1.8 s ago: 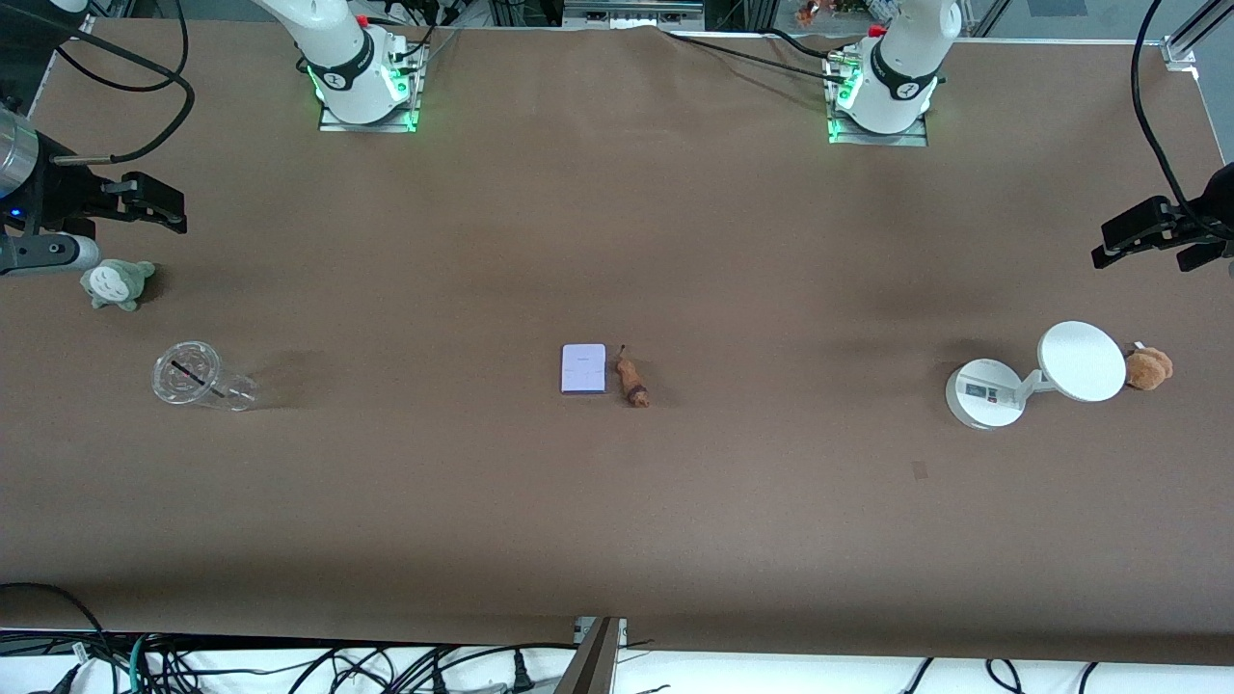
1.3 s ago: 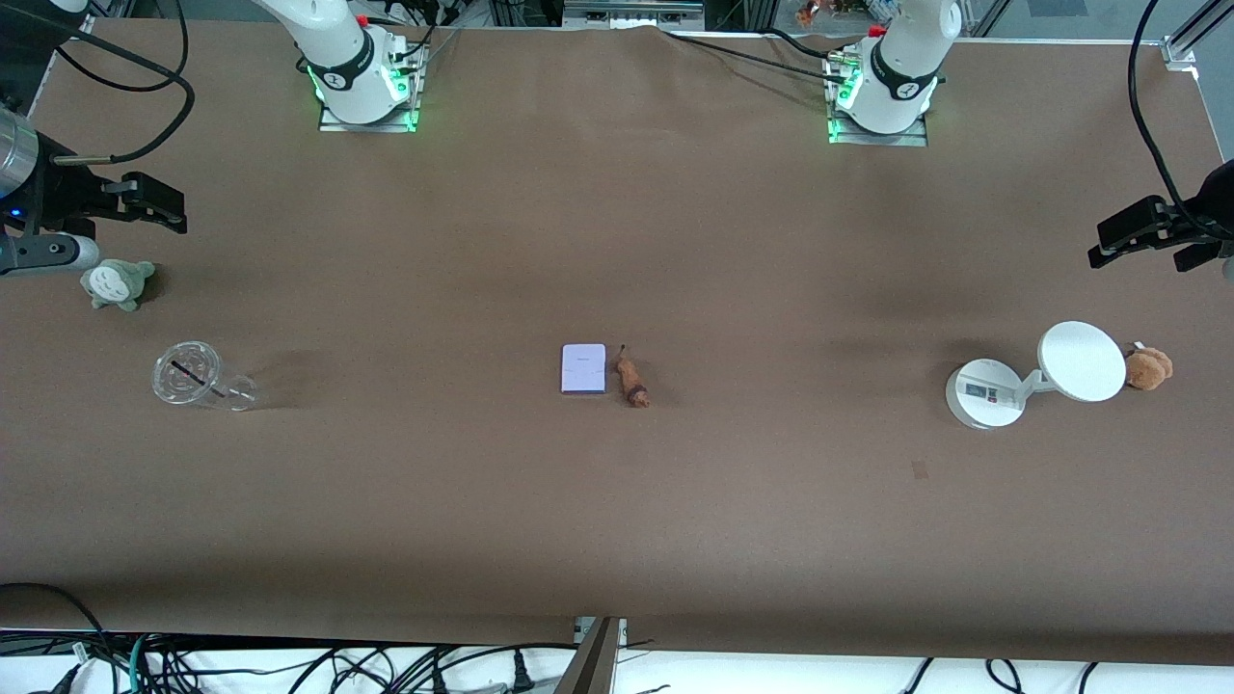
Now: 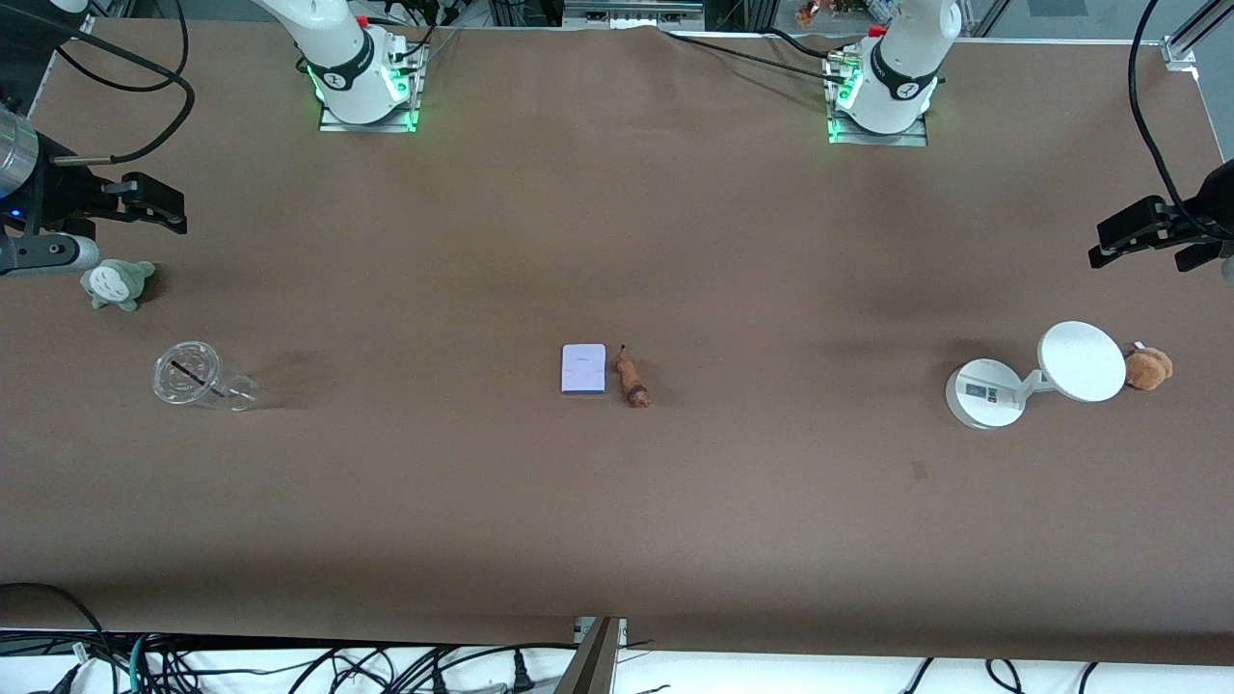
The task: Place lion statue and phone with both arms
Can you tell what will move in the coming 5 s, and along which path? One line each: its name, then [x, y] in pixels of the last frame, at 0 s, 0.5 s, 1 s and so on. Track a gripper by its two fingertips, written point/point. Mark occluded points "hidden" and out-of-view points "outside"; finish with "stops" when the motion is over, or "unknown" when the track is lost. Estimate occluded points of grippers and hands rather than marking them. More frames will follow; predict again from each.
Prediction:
robot's left gripper: [1094, 260]/[1176, 262] [1094, 260]/[1175, 263] [1094, 260]/[1175, 263] [1094, 260]/[1175, 263] [1094, 260]/[1176, 263] [1101, 261]/[1184, 263] [1094, 278]/[1174, 278] [1018, 268]/[1091, 269] [827, 306]/[890, 300] [660, 326]/[713, 305] [621, 377]/[669, 355]
robot's right gripper: [97, 233]/[180, 227] [97, 234]/[180, 228] [97, 234]/[180, 228] [97, 234]/[180, 228] [96, 234]/[180, 228] [96, 234]/[180, 228] [99, 236]/[181, 230] [101, 238]/[183, 232] [97, 246]/[180, 241] [126, 273]/[203, 268] [203, 339]/[270, 332]

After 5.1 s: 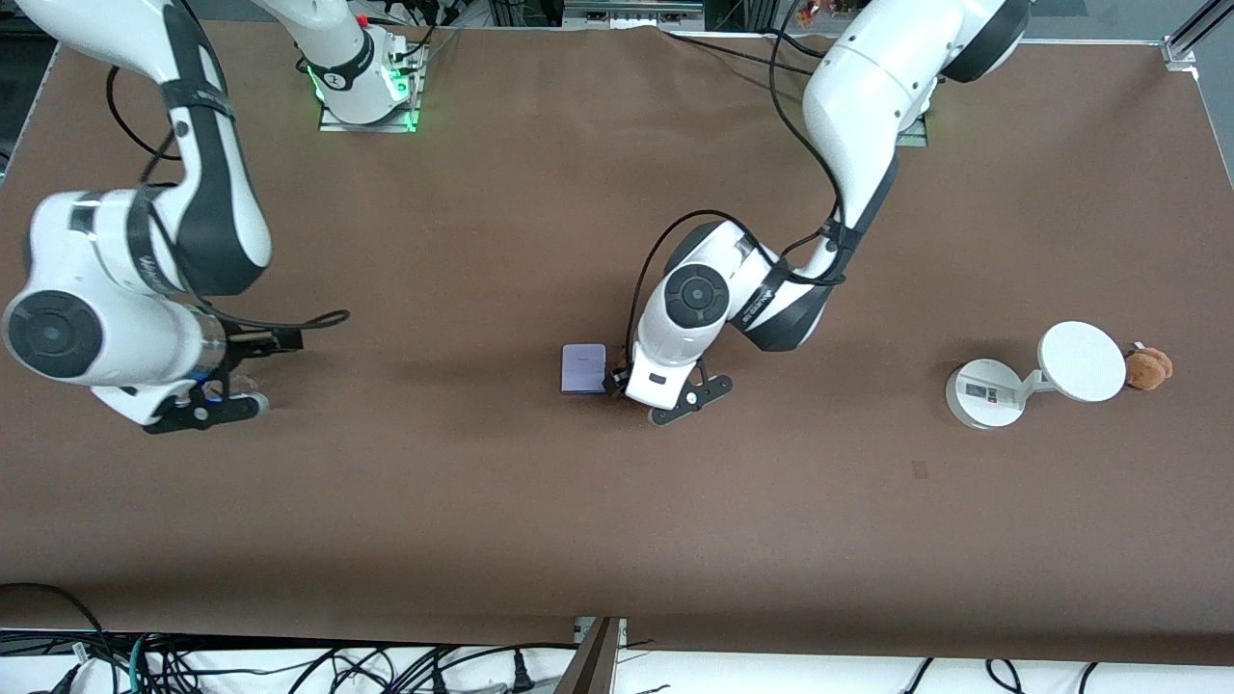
lavender folded phone: [584, 368] [584, 368] [584, 368] [584, 368] [584, 368] [584, 368] [584, 368] [584, 368] [564, 376] [505, 399] [447, 423]
robot's left gripper: [620, 387]/[666, 365] [610, 394]/[656, 374] [623, 392]/[649, 383] [627, 398]/[647, 393] [702, 394]/[724, 391] [788, 388]/[810, 388] [864, 393]/[885, 396] [889, 389]/[909, 393] [891, 396]/[911, 400] [889, 396]/[912, 401] [891, 393]/[941, 402]
robot's right gripper: [221, 351]/[286, 343] [279, 381]/[340, 368] [320, 385]/[376, 373] [373, 385]/[428, 380] [437, 381]/[491, 378] [506, 369]/[558, 367] [556, 359]/[605, 354] [558, 359]/[607, 355] [558, 361]/[607, 357] [559, 368]/[601, 366] [453, 408]/[496, 414]

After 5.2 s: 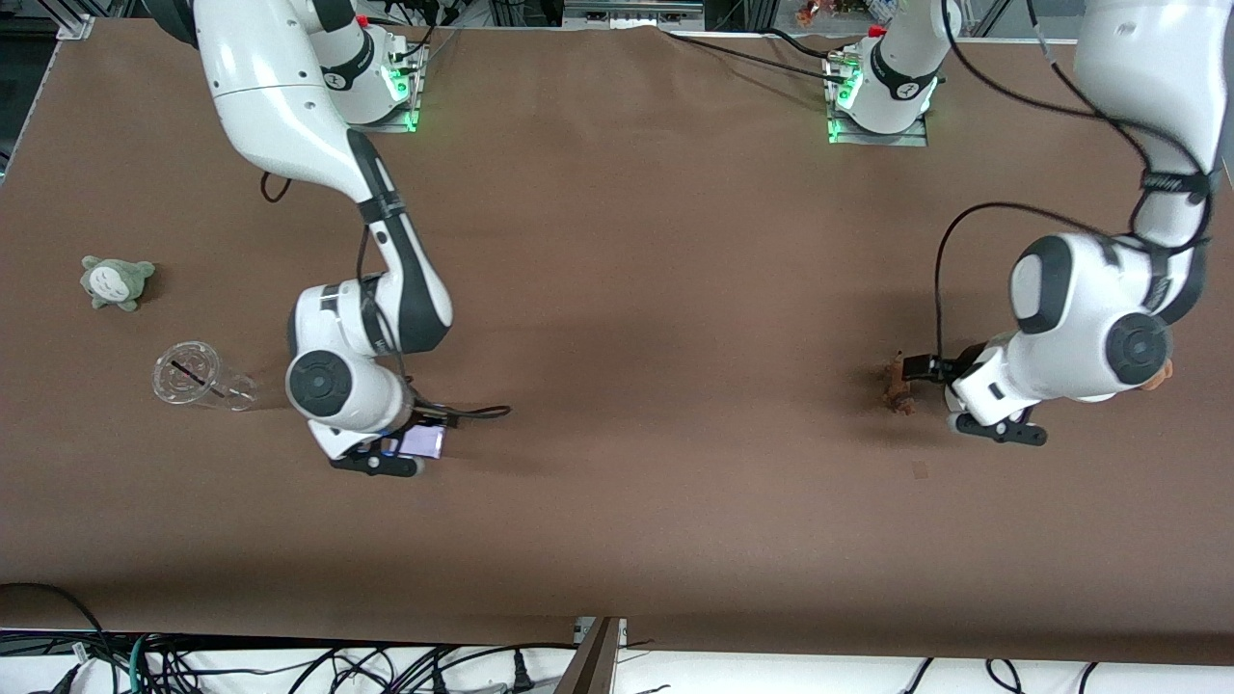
lavender folded phone: [418, 434] [363, 421] [331, 413] [316, 406] [302, 403] stops
robot's left gripper: [907, 376]/[960, 386] [952, 326]/[1015, 336] [1051, 248]/[1135, 255] [1134, 239]/[1228, 240] [1146, 278]/outside [1125, 273]/[1216, 275] [1117, 268]/[1206, 270] [1198, 219]/outside [1132, 216]/[1223, 216] [1104, 219]/[1195, 223] [1113, 217]/[1200, 219]
robot's right gripper: [400, 415]/[444, 421] [335, 406]/[381, 406] [299, 398]/[344, 397] [293, 392]/[337, 392] [276, 390]/[321, 390] [274, 389]/[319, 389] [269, 389]/[321, 389] [251, 389]/[309, 386] [181, 336]/[250, 333] [169, 268]/[242, 255] [92, 204]/[170, 194]

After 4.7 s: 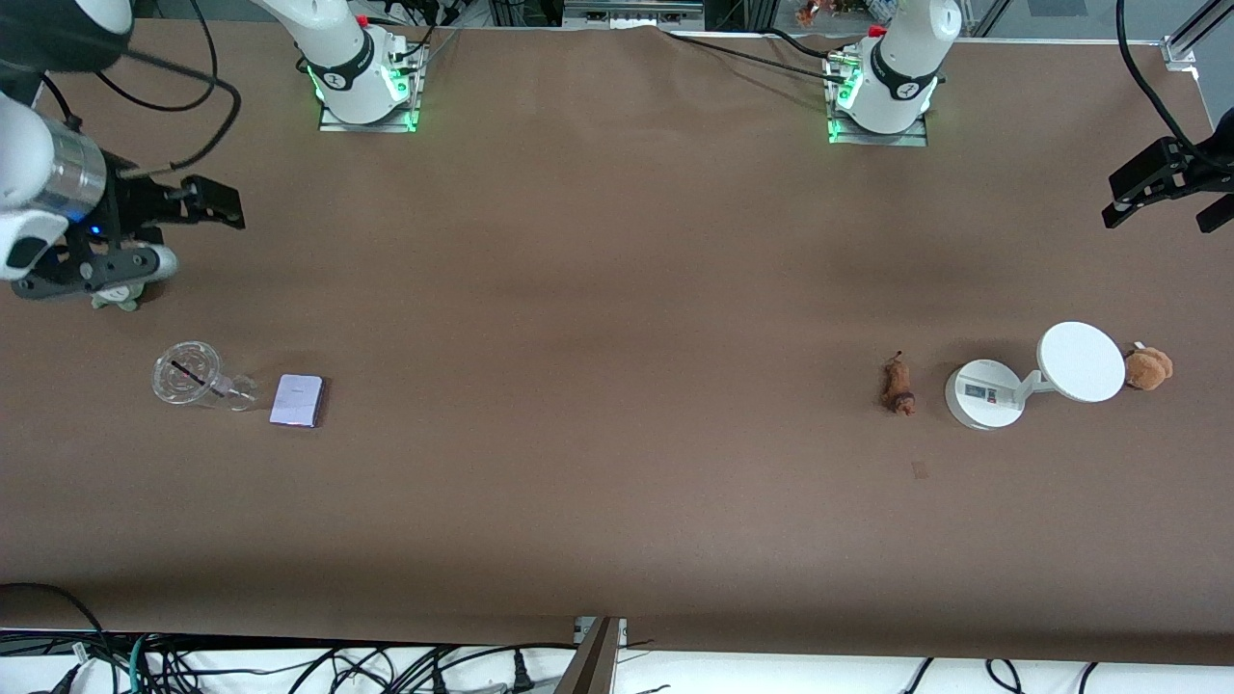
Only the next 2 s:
robot's right gripper: [162, 237]/[236, 221] [78, 192]/[157, 183] [75, 194]/[157, 187] [80, 205]/[162, 197] unknown

